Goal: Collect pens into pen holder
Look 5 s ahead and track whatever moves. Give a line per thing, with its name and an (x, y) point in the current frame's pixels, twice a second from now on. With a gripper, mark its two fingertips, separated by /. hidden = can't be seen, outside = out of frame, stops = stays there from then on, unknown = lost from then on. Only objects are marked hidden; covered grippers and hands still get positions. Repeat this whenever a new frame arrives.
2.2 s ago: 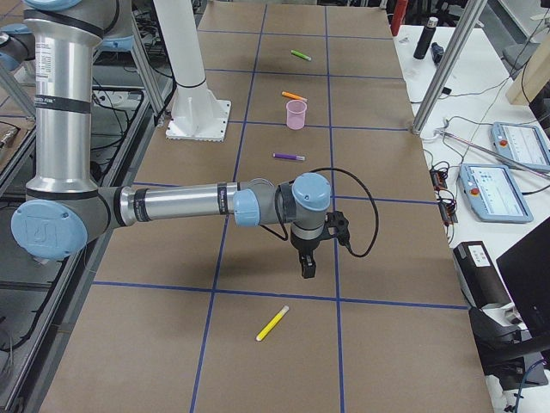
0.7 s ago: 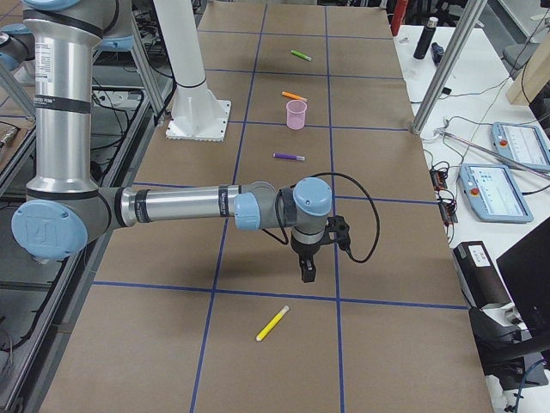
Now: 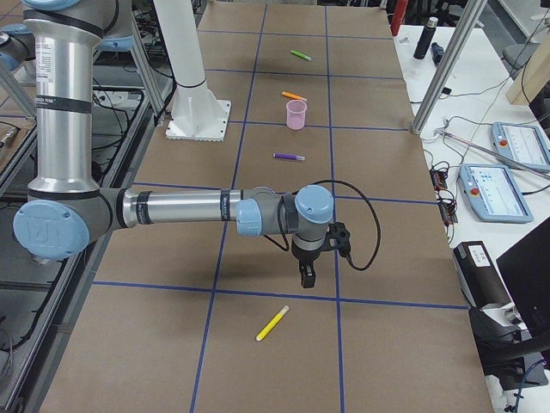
robot's right gripper: (300, 254)/(305, 283) (301, 255)/(306, 284) (297, 269)/(308, 297) (287, 284)/(303, 309) (278, 293)/(295, 315) (274, 303)/(291, 324) (273, 309)/(289, 327) (274, 311)/(287, 325) stops

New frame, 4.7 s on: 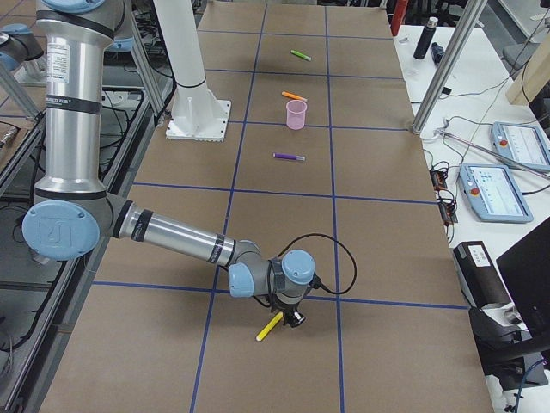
yellow pen: (272, 324) (272, 324) (273, 323) (273, 322) (277, 315) (294, 288) (313, 242) (323, 181) (323, 131) (321, 114) (313, 107)
robot's left gripper: outside/(313, 0) outside/(313, 0) outside/(313, 0) outside/(313, 0) outside outside/(315, 2) (323, 10)/(317, 17) (323, 22)/(317, 28) (324, 26)/(318, 32) stops
robot's right gripper: (274, 310)/(285, 322) (273, 311)/(285, 322) (273, 313)/(282, 323) (275, 317)/(279, 321) (281, 307)/(285, 310) (296, 283)/(299, 288) (320, 240)/(322, 244) (328, 171)/(329, 175) (326, 124)/(327, 127) (322, 98)/(322, 102) (315, 95)/(315, 99)

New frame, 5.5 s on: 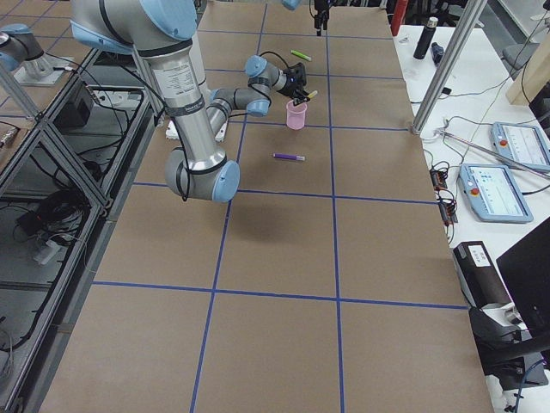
yellow pen: (304, 99) (298, 112) hidden hidden hidden hidden hidden hidden hidden hidden hidden
robot's left gripper: (324, 31)/(318, 36) (323, 31)/(318, 37) (320, 37)/(315, 43) (314, 49)/(307, 56) (311, 48)/(302, 54) (308, 47)/(299, 53) (307, 49)/(299, 54) (307, 50)/(299, 55) stops
robot's right gripper: (308, 97)/(309, 100) (308, 95)/(308, 99) (305, 88)/(307, 103) (308, 98)/(310, 115) (315, 122)/(318, 140) (317, 136)/(320, 154) (319, 148)/(322, 167) stops

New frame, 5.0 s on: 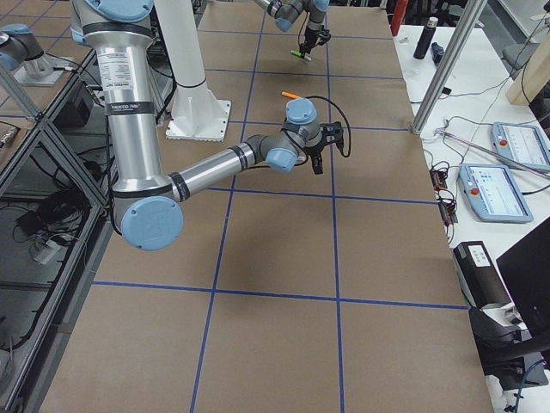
green pen: (301, 55) (301, 55) (302, 54) (303, 57) (303, 68) (303, 79) (303, 86) hidden hidden hidden hidden
robot's left gripper: (306, 54)/(301, 58) (305, 55)/(301, 58) (303, 57)/(301, 58) (309, 55)/(307, 56) (312, 64)/(310, 65) (313, 77)/(310, 79) (307, 88)/(305, 90) (308, 97)/(306, 99) (306, 98)/(303, 101) (314, 80)/(303, 89) (325, 55)/(317, 64)
robot's right gripper: (318, 151)/(321, 171) (318, 152)/(321, 172) (318, 151)/(321, 171) (320, 150)/(322, 170) (322, 150)/(325, 171) (324, 150)/(327, 171) (326, 151)/(329, 172) (326, 151)/(329, 172) (326, 151)/(328, 172) (320, 141)/(320, 162) (301, 133)/(296, 151)

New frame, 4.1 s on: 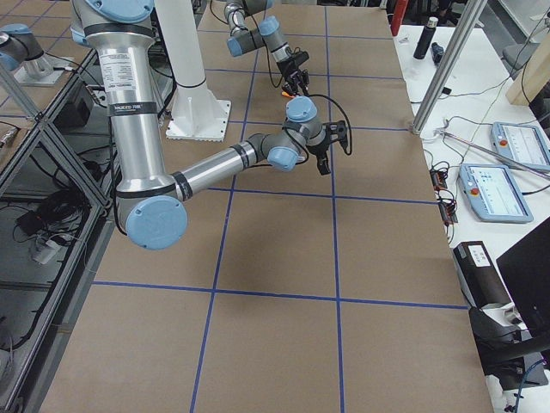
purple pen: (289, 157) (289, 157) (289, 157) (289, 157) (289, 157) (289, 157) (289, 157) (289, 157) (289, 157) (289, 156) (297, 140)
robot's left gripper: (306, 98)/(302, 101) (316, 77)/(305, 86) (326, 53)/(318, 61) (327, 42)/(321, 49) (327, 37)/(323, 44) stops
robot's right gripper: (326, 150)/(328, 172) (318, 139)/(317, 159) (299, 134)/(295, 151) (298, 140)/(296, 153) (301, 147)/(301, 160) (298, 147)/(298, 159) (294, 147)/(293, 160) (293, 149)/(292, 162) (290, 150)/(289, 162) (288, 153)/(287, 161) (288, 155)/(288, 158)

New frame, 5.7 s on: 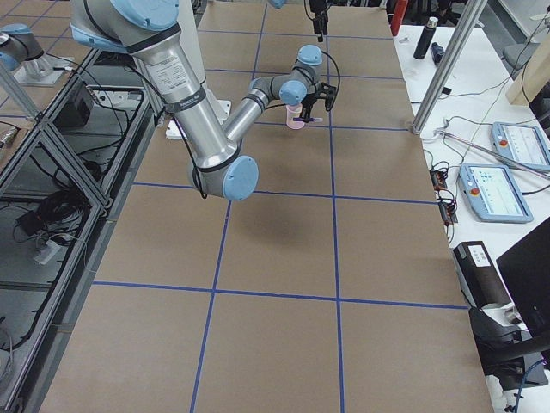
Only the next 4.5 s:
purple pen: (308, 120) (305, 113) (303, 106) (301, 101) hidden hidden hidden hidden hidden hidden
robot's left gripper: (325, 36)/(320, 42) (324, 36)/(320, 43) (324, 37)/(320, 44) (323, 37)/(319, 45) (323, 40)/(319, 48) (316, 55)/(311, 62) (304, 76)/(297, 82) (305, 84)/(298, 90) (303, 85)/(297, 91) (305, 89)/(298, 95)
robot's right gripper: (306, 120)/(304, 123) (308, 100)/(307, 103) (303, 97)/(301, 101) (301, 101)/(299, 104) (302, 96)/(298, 107) (312, 95)/(307, 111) (319, 116)/(316, 133) (322, 128)/(321, 145) (322, 135)/(322, 153) (321, 139)/(321, 156)

